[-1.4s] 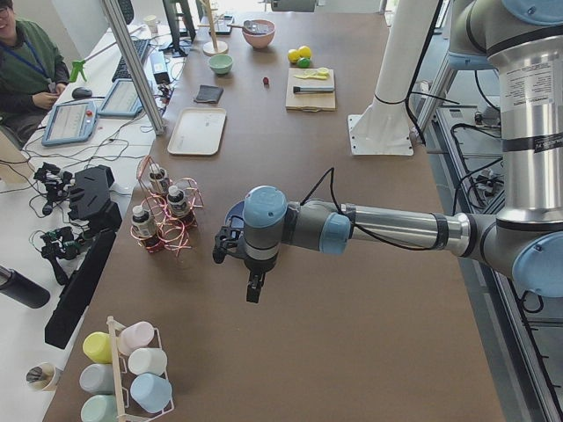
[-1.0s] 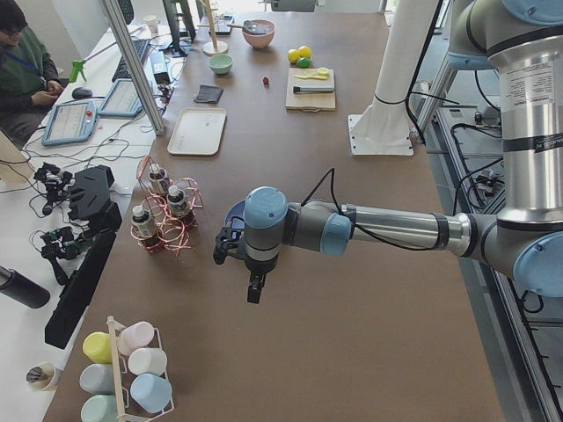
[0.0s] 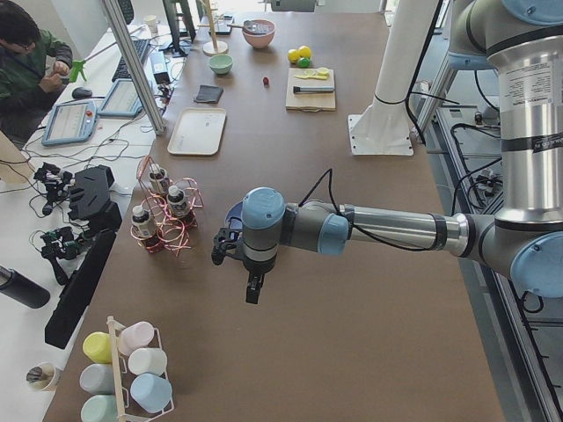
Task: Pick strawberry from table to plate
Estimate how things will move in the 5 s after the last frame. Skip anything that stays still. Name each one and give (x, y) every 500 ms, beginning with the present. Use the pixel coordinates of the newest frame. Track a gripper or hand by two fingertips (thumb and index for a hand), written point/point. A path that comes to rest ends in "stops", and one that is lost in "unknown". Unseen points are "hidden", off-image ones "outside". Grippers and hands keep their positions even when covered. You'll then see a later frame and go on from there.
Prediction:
left gripper: (251, 303)/(253, 295) (251, 305)/(254, 297) (251, 306)/(254, 298) (252, 308)/(254, 300) (252, 308)/(254, 300) (252, 309)/(254, 301) (252, 308)/(254, 300) (251, 307)/(253, 300) (250, 307)/(252, 299) (233, 291)/(236, 284) (215, 275)/(219, 267)
human hand on the left: (58, 75)/(62, 79) (63, 72)/(68, 76) (67, 69)/(73, 73) (71, 66)/(77, 70) (71, 65)/(77, 68) (71, 64)/(77, 68) (72, 63)/(77, 67) stops
human hand on the right: (57, 69)/(63, 74) (67, 66)/(72, 72) (77, 62)/(80, 70) (85, 60)/(88, 68) (85, 60)/(88, 68) (85, 59)/(88, 67) (84, 58)/(87, 65) (82, 57)/(86, 63) stops

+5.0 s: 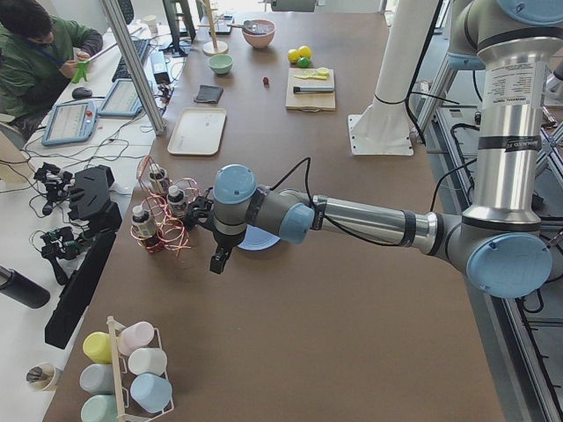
blue plate: (253, 224) (253, 224) (253, 224) (253, 224) (253, 224) (253, 224) (258, 214) (263, 203) (266, 183) (269, 160) (273, 142)
left gripper: (214, 273)/(218, 266) (226, 265)/(230, 258) (238, 256)/(242, 249) (247, 254)/(250, 247) (250, 261)/(253, 252) (249, 261)/(254, 252) (248, 251)/(252, 244) (247, 240)/(251, 234) (252, 219)/(255, 214) (258, 197)/(259, 191) (265, 176)/(266, 171)
right gripper: outside outside outside (265, 35)/(266, 32) (265, 36)/(266, 34) (265, 37)/(266, 34) (265, 37)/(266, 34) (265, 37)/(266, 34) (264, 41)/(265, 39) (264, 47)/(264, 44) (263, 53)/(264, 50)

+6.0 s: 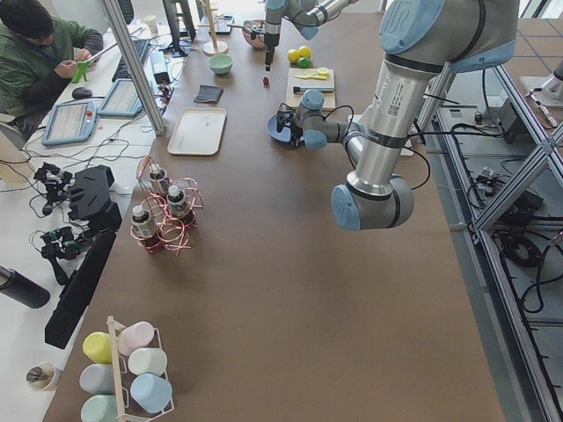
red strawberry: (266, 81) (266, 81) (266, 81) (266, 81) (264, 78) (263, 76) (265, 79) (277, 96) (284, 108) (290, 119) (293, 125)
left gripper: (292, 146)/(293, 142) (291, 148)/(291, 143) (289, 150)/(290, 144) (287, 150)/(288, 144) (278, 153)/(279, 147) (268, 156)/(270, 150) (256, 161)/(259, 156) (241, 171)/(244, 166) (240, 191)/(243, 186) (243, 213)/(247, 207) (244, 225)/(248, 218)
right gripper: (267, 71)/(268, 68) (268, 75)/(269, 71) (268, 79)/(268, 75) (266, 84)/(266, 80) (264, 81)/(264, 77) (263, 79)/(263, 75) (265, 81)/(265, 77) (277, 98)/(277, 94) (284, 110)/(284, 106) (290, 120)/(290, 117) (293, 127)/(293, 123)

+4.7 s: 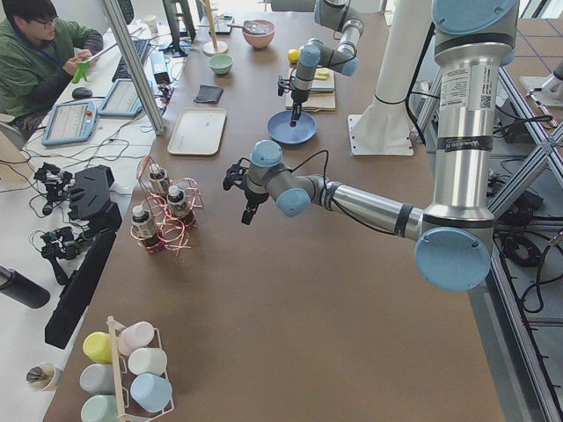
left gripper: (245, 224)/(248, 218) (244, 225)/(248, 219) (244, 226)/(247, 219) (240, 236)/(243, 230) (231, 261)/(234, 255) (231, 278)/(234, 271) (232, 294)/(235, 286) (232, 303)/(235, 296) stops
right gripper: (293, 126)/(293, 122) (292, 128)/(293, 124) (292, 130)/(292, 125) (287, 119)/(288, 114) (276, 91)/(277, 87) outside outside outside outside outside outside

